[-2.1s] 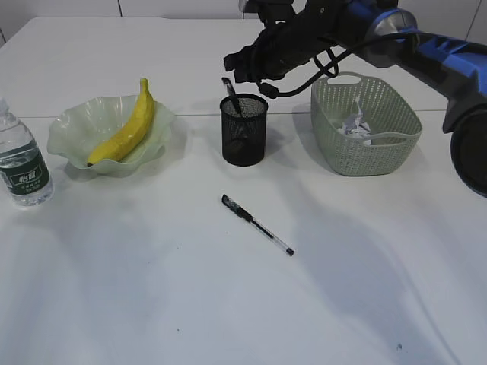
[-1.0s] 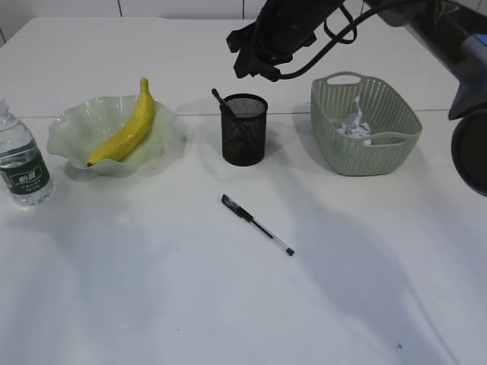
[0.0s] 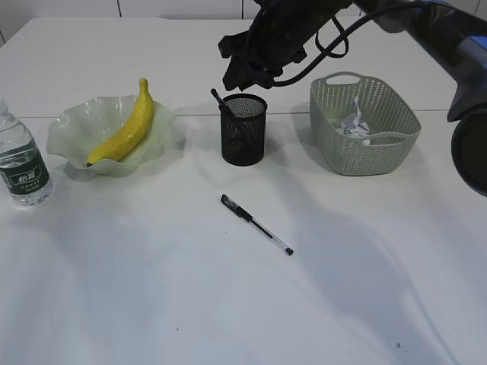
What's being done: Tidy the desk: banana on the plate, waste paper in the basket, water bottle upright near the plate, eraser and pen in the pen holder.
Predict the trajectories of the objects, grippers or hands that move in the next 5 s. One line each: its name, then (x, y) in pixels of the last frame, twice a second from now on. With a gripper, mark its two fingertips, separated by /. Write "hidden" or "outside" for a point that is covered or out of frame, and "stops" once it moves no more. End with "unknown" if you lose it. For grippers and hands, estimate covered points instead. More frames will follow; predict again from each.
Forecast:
robot's right gripper: (230, 84)/(241, 84) (249, 101)/(260, 100) (244, 156)/(254, 151) (239, 180)/(249, 175) (226, 203)/(235, 197) (232, 211)/(243, 203) (230, 209)/(243, 200) (230, 205)/(242, 195) (229, 203)/(242, 194) (229, 201)/(242, 191) (228, 199)/(241, 190)

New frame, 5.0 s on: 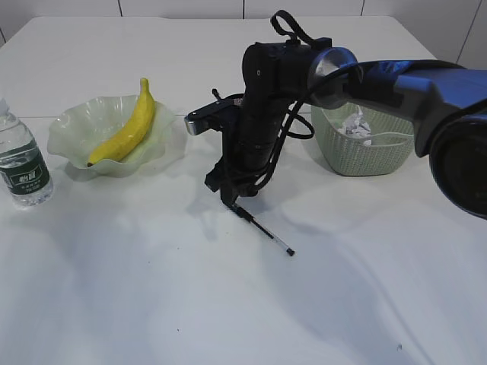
robot's right gripper: (228, 199)/(241, 190) (228, 198)/(242, 189) (228, 197)/(242, 188) (220, 183)/(234, 175) (218, 186)/(232, 179) (227, 200)/(242, 192) (234, 210)/(248, 202) (238, 214)/(250, 207) (236, 214)/(247, 208) stops

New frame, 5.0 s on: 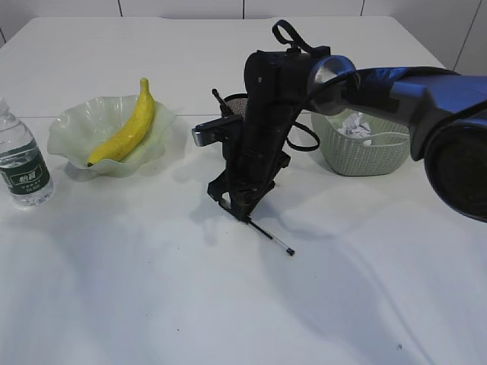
black gel pen with clear barrel: (256, 227) (259, 226) (258, 226) (248, 219) (237, 213) (226, 201) (210, 168) (194, 136) (205, 98) (217, 61) (224, 31)
robot's right gripper: (238, 213)/(244, 210) (243, 212)/(247, 209) (242, 214)/(247, 211) (241, 214)/(245, 212) (229, 210)/(232, 209) (216, 193)/(219, 192) (192, 148)/(195, 147) (184, 117)/(187, 117) (179, 67)/(182, 66) (214, 39)/(217, 38) (216, 3)/(218, 1)

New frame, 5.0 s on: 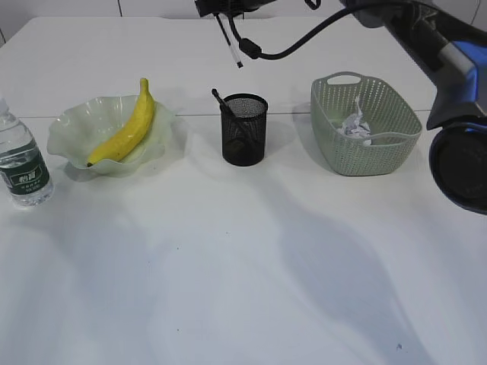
black gel pen with clear barrel: (224, 30) (232, 32) (234, 46) (234, 72) (237, 98) (239, 105) (238, 104) (240, 111) (241, 116) stops
robot's right gripper: (216, 3)/(218, 2) (236, 8)/(238, 7) (231, 36)/(233, 35) (230, 60)/(232, 59) (234, 85)/(236, 84) (237, 89)/(239, 88) (234, 89)/(237, 88) (231, 93)/(240, 89) (244, 72)/(254, 68) (252, 19)/(263, 14) outside

